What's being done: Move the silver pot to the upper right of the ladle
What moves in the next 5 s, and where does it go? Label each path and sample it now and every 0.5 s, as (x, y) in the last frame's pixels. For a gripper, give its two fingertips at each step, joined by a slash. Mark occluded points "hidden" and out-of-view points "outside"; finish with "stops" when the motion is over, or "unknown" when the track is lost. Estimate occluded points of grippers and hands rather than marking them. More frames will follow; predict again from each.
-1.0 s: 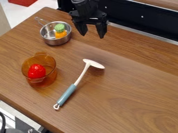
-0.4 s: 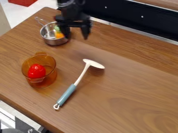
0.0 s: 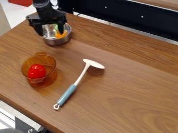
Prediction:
silver pot with wire handle: (55, 33) (55, 33) (55, 33) (55, 33) (60, 33) (75, 29) (101, 32) (122, 49) (133, 60) (133, 62) (132, 64)
orange toy with green top: (60, 31) (60, 31) (61, 31) (61, 31) (65, 30) (78, 27) (103, 31) (125, 49) (136, 61) (136, 62) (136, 65)
black robot gripper: (41, 36)/(61, 34) (38, 42)/(56, 35) (38, 45)/(52, 37) (41, 48)/(50, 41) (49, 45)/(52, 41) (61, 39)/(64, 36) (84, 41)/(87, 39) (102, 55)/(106, 54) (112, 65)/(117, 64) (111, 64)/(118, 64) (108, 62)/(120, 62)

